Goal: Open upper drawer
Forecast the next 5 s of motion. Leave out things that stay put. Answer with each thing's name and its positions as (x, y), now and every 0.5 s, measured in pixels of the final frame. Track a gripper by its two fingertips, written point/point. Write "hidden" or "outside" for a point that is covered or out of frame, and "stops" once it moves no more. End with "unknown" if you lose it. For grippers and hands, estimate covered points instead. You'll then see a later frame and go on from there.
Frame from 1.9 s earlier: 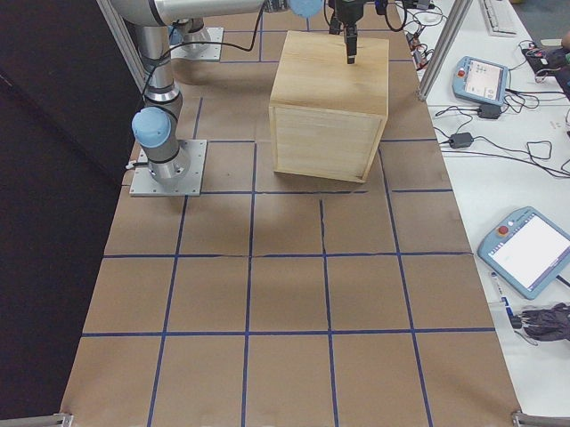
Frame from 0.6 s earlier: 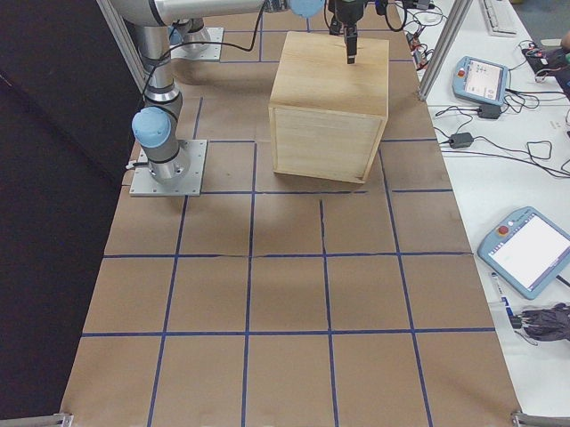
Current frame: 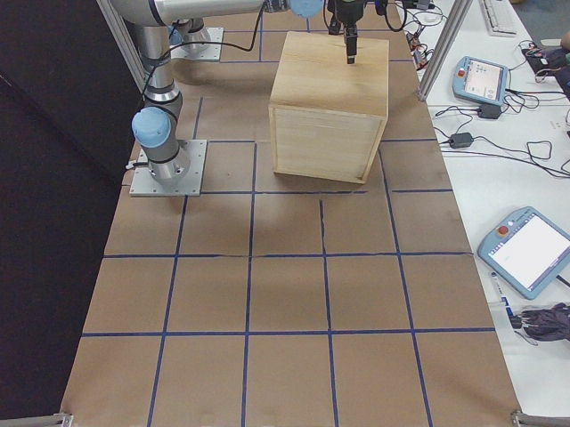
left gripper: (334, 47)/(345, 48) (333, 46)/(344, 47) (332, 44)/(344, 45) (333, 40)/(344, 41) (334, 36)/(345, 37) (336, 31)/(346, 32) (337, 28)/(347, 29) (337, 27)/(347, 28) outside outside outside

